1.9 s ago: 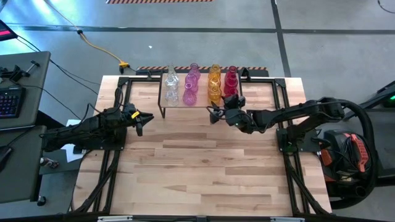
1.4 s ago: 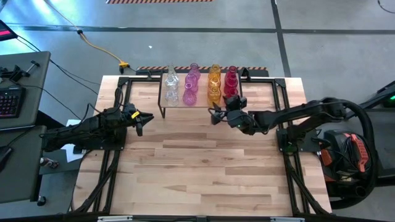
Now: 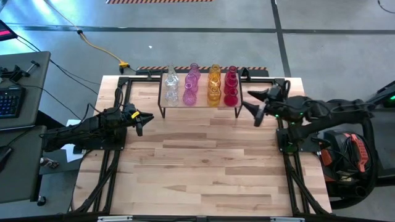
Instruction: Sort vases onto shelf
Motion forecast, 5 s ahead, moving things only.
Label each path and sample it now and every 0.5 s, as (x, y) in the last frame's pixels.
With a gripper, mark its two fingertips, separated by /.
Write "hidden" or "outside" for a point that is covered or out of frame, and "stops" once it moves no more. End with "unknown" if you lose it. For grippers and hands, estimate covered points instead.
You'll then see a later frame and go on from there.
robot's left gripper: (153, 115)/(154, 117) (153, 115)/(154, 117) (153, 115)/(154, 117) (153, 115)/(154, 117) (153, 112)/(154, 113) (151, 107)/(151, 109) (165, 105)/(166, 107) (176, 93)/(177, 95) (186, 90)/(187, 92) (188, 89)/(189, 92) (183, 84)/(185, 86)
robot's right gripper: (240, 101)/(246, 92) (255, 111)/(258, 101) (249, 123)/(249, 114) (247, 129)/(246, 120) (245, 132)/(245, 123) stops

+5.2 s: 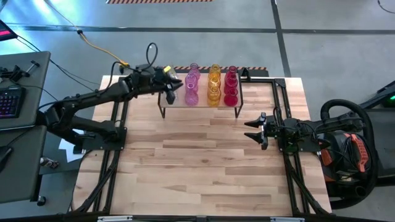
robot's left gripper: (182, 81)/(183, 84) (183, 81)/(185, 83) (184, 80)/(186, 82) (185, 79)/(186, 82) (185, 78)/(186, 80) (185, 78)/(186, 81) (183, 72)/(184, 75) (185, 77)/(186, 80) (187, 78)/(188, 81) (187, 79)/(189, 81) (183, 74)/(185, 77)

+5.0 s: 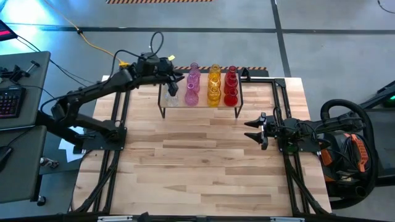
robot's left gripper: (183, 74)/(185, 77) (167, 66)/(168, 69) (145, 79)/(147, 81) (142, 99)/(143, 102) (150, 103)/(151, 107) stops

